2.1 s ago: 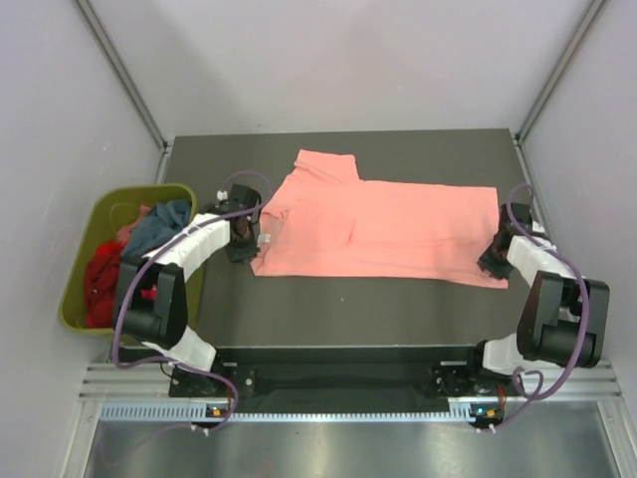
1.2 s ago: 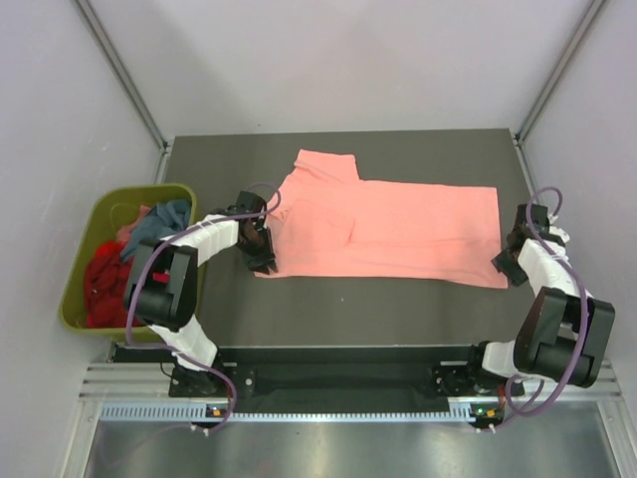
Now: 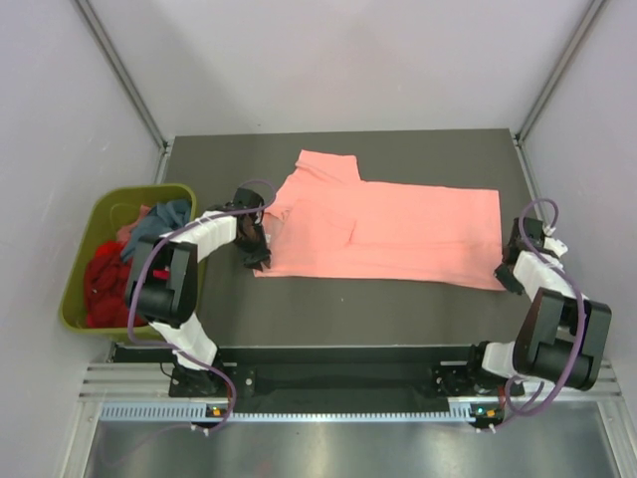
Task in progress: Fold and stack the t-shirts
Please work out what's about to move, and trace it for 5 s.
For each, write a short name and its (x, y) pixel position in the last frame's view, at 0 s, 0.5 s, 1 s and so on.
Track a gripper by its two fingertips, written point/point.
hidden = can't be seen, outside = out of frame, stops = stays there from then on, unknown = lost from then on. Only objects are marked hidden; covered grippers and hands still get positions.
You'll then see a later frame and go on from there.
robot's left gripper: (261, 269)/(267, 267) (247, 267)/(257, 264) (267, 169)/(280, 166) (285, 163)/(298, 160) (295, 161)/(307, 159) (308, 149)/(309, 149) (309, 147)/(309, 147) (303, 147)/(303, 147) (286, 149)/(286, 149) (286, 147)/(293, 146) (289, 161)/(295, 159)
robot's right gripper: (510, 288)/(510, 288) (509, 280)/(517, 288) (499, 219)/(513, 228) (495, 190)/(507, 197) (486, 194)/(497, 199) (482, 194)/(492, 198) (488, 192)/(488, 192) (489, 194)/(489, 194) (496, 188)/(496, 188) (491, 187)/(491, 187) (492, 184)/(492, 184)

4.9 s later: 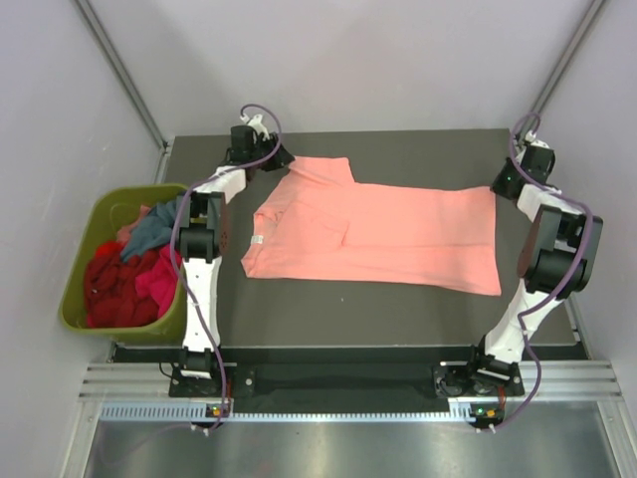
salmon pink t-shirt: (372, 228) (372, 228) (372, 228) (373, 230) (374, 232) (374, 238) (373, 246) stops
robot's left gripper: (287, 160)/(294, 159) (290, 166)/(297, 164) (298, 163)/(298, 163) (296, 156)/(296, 156) (289, 169)/(289, 169) (282, 182)/(282, 182) (279, 205)/(279, 205) (278, 226)/(278, 226) (265, 225)/(270, 224) (270, 225)/(276, 224) (277, 240)/(285, 237)
robot's right gripper: (492, 186)/(492, 186) (491, 187)/(491, 187) (493, 183)/(493, 183) (496, 187)/(496, 187) (503, 191)/(503, 191) (505, 207)/(505, 207) (506, 219)/(506, 219) (503, 233)/(507, 236) (488, 240)/(492, 243) (404, 218)/(410, 219) (364, 216)/(370, 215)

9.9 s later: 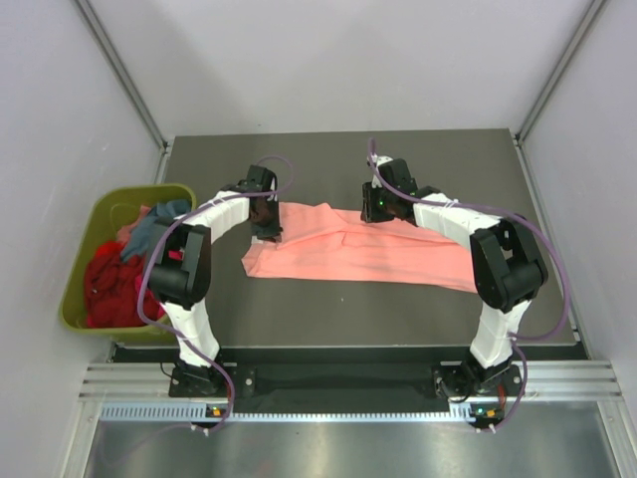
robot's left gripper: (277, 240)/(280, 240) (277, 242)/(280, 242) (279, 241)/(279, 241) (279, 235)/(279, 235) (277, 229)/(277, 229) (276, 240)/(276, 240) (275, 259)/(275, 259) (274, 263)/(276, 263) (279, 204)/(284, 204) (263, 210)/(270, 210) (260, 212)/(265, 211)
robot's right gripper: (362, 217)/(368, 217) (362, 217)/(368, 217) (362, 217)/(368, 217) (362, 217)/(368, 217) (364, 217)/(370, 217) (375, 226)/(381, 225) (380, 238)/(386, 237) (383, 241)/(387, 241) (406, 221)/(414, 221) (466, 214)/(480, 217) (484, 226)/(498, 231)

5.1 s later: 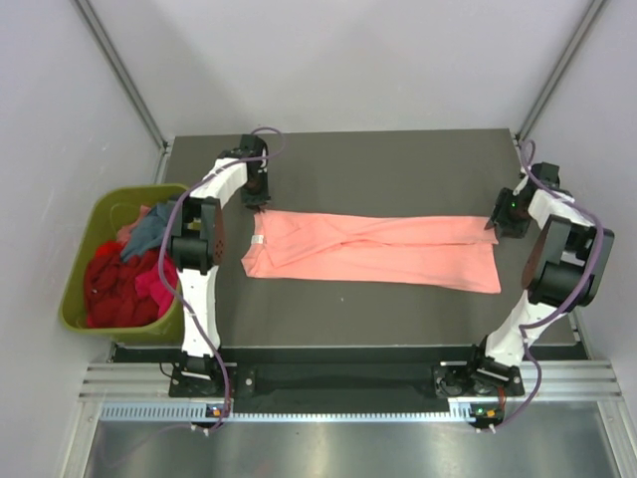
robot's left gripper: (262, 211)/(263, 211) (261, 207)/(261, 207) (257, 202)/(261, 201) (253, 210)/(261, 209) (266, 252)/(274, 250) (269, 248)/(275, 247) (273, 246)/(276, 245) (271, 231)/(271, 231) (264, 225)/(264, 225) stops

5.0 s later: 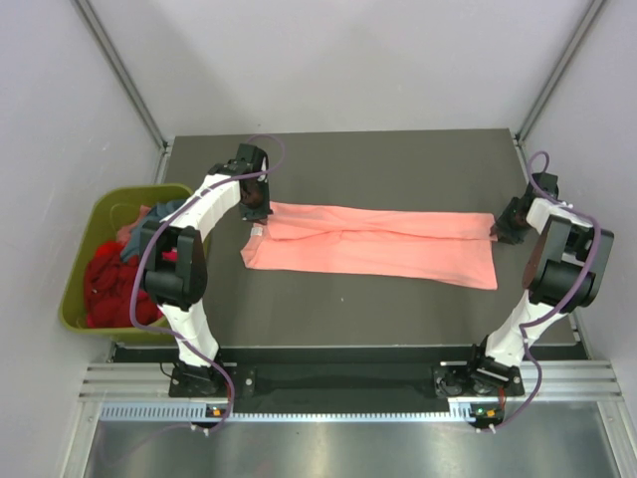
robot's left gripper: (265, 223)/(265, 223) (263, 213)/(263, 213) (256, 197)/(256, 197) (255, 231)/(255, 231) (260, 222)/(266, 221) (282, 229)/(287, 228) (275, 220)/(282, 219) (261, 209)/(270, 208) (264, 204)/(264, 204) (260, 193)/(269, 192) (290, 239)/(299, 240)
robot's right gripper: (492, 235)/(498, 239) (495, 233)/(495, 233) (493, 223)/(493, 223) (486, 237)/(486, 237) (488, 223)/(495, 227) (477, 225)/(482, 228) (481, 231)/(485, 233) (482, 230)/(487, 233) (487, 229)/(491, 231) (486, 218)/(492, 222) (405, 219)/(413, 218)

